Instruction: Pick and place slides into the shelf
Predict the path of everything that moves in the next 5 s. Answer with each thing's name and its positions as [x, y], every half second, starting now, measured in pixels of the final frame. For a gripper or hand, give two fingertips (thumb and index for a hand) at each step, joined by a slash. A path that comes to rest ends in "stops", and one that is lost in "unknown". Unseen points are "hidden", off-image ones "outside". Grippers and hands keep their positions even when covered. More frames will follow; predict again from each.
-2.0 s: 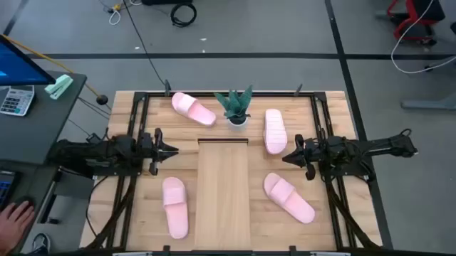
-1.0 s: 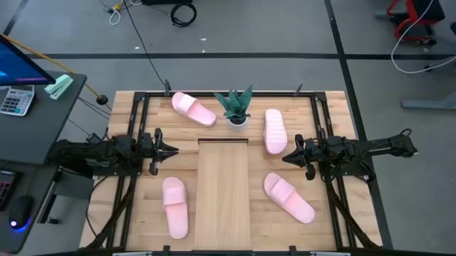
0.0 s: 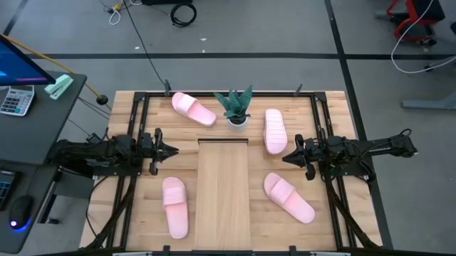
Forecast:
robot's left gripper: [179, 150]/[178, 153] [179, 150]/[178, 153] [179, 148]/[178, 150] [179, 148]/[178, 150] [179, 148]/[179, 150] [178, 146]/[178, 146] [172, 130]/[172, 131] [177, 100]/[177, 101] [190, 88]/[190, 89] [202, 88]/[203, 90] [199, 91]/[200, 93]
robot's right gripper: [282, 160]/[282, 159] [282, 160]/[282, 159] [282, 160]/[282, 159] [282, 160]/[282, 159] [282, 160]/[282, 159] [282, 154]/[281, 153] [287, 126]/[287, 125] [280, 94]/[281, 93] [291, 90]/[291, 89] [290, 95]/[290, 94] [288, 96]/[288, 95]

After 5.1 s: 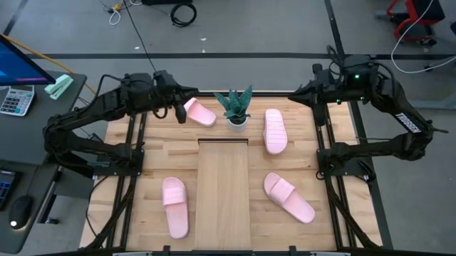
pink slide sandal: [275, 131] [275, 131] [275, 131] [275, 131] [275, 131] [274, 131] [273, 131] [273, 127] [279, 119] [289, 97] [276, 82]
robot's left gripper: [198, 89]/[199, 91] [192, 83]/[193, 85] [186, 81]/[189, 85] [183, 81]/[187, 86] [182, 81]/[186, 87] [181, 83]/[185, 88] [180, 84]/[185, 89] [180, 84]/[185, 89] [181, 84]/[185, 89] [181, 83]/[185, 88] [180, 80]/[185, 84]
robot's right gripper: [287, 98]/[287, 96] [291, 126]/[291, 116] [295, 154]/[292, 145] [291, 161]/[288, 152] [288, 163]/[283, 149] [280, 158]/[277, 145] [272, 148]/[272, 135] [274, 135]/[274, 133] [281, 122]/[281, 120] [296, 94]/[297, 92] [289, 79]/[290, 77]

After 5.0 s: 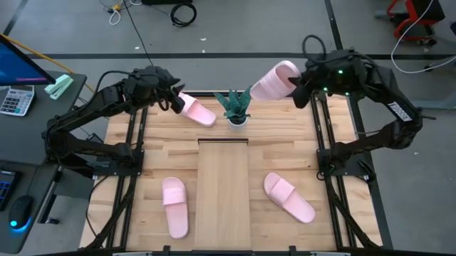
pink slide sandal: [276, 82] [276, 96] [261, 146] [250, 181] [241, 206] [235, 223] [233, 228] [231, 232] stops
robot's left gripper: [180, 80]/[185, 84] [179, 71]/[185, 76] [179, 67]/[184, 71] [185, 74]/[189, 77] [193, 86]/[197, 89] [197, 94]/[200, 97] [199, 99]/[201, 102] stops
robot's right gripper: [289, 79]/[290, 77] [294, 95]/[295, 94] [278, 148]/[279, 148] [273, 189]/[274, 189] [263, 213]/[264, 212] [255, 224]/[255, 224] [250, 227]/[251, 227] [249, 236]/[253, 235] [250, 239]/[255, 237] [253, 241]/[257, 239] [265, 235]/[269, 233]

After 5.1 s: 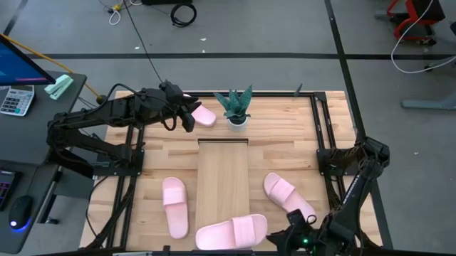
human hand: outside outside outside outside outside outside outside outside [158, 249]/[141, 241] [161, 247]/[144, 239] [166, 246]/[149, 237]
robot's left gripper: [198, 99]/[202, 102] [199, 101]/[202, 105] [200, 128]/[202, 133] [175, 117]/[178, 119] [173, 95]/[176, 96] [175, 86]/[179, 87] [179, 95]/[184, 96] [170, 91]/[177, 92] [170, 98]/[178, 98] [170, 100]/[177, 101] [182, 103]/[188, 102]
robot's right gripper: [267, 237]/[271, 234] [290, 203]/[293, 201] [301, 149]/[304, 146] [300, 125]/[304, 123] [294, 114]/[297, 112] [289, 107]/[292, 104] [288, 111]/[291, 108] [287, 111]/[290, 109] [281, 113]/[283, 111] stops

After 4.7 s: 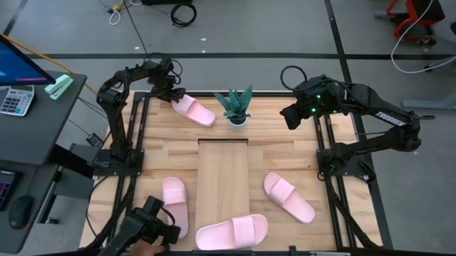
pink slide sandal: [193, 110] [197, 114] [198, 105] [195, 97] [195, 96] [199, 116] [200, 150] [201, 185] [214, 198] [212, 196] [213, 194]
robot's left gripper: [173, 103]/[180, 103] [183, 103]/[187, 103] [183, 91]/[184, 91] [171, 71]/[172, 71] [167, 65]/[168, 66] [191, 98]/[191, 100] [201, 145]/[200, 147] [209, 164]/[208, 165] [221, 175]/[220, 176] stops
robot's right gripper: [280, 113]/[283, 111] [280, 112]/[283, 110] [280, 111]/[283, 109] [281, 110]/[284, 107] [279, 103]/[281, 101] [281, 102]/[283, 100] [282, 102]/[284, 100] stops

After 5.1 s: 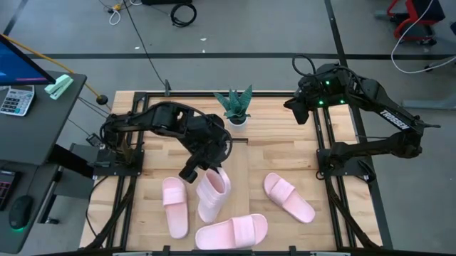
pink slide sandal: [213, 194] [202, 198] [204, 198] [209, 201] [215, 204] [221, 206] stops
robot's left gripper: [220, 170]/[219, 171] [209, 172]/[208, 174] [213, 175]/[212, 177] [223, 179]/[221, 180] [233, 183]/[230, 186] [246, 183]/[242, 187] [248, 183]/[243, 189] [255, 175]/[250, 184] [237, 163]/[239, 169] [237, 171]/[238, 171] [241, 181]/[241, 181]

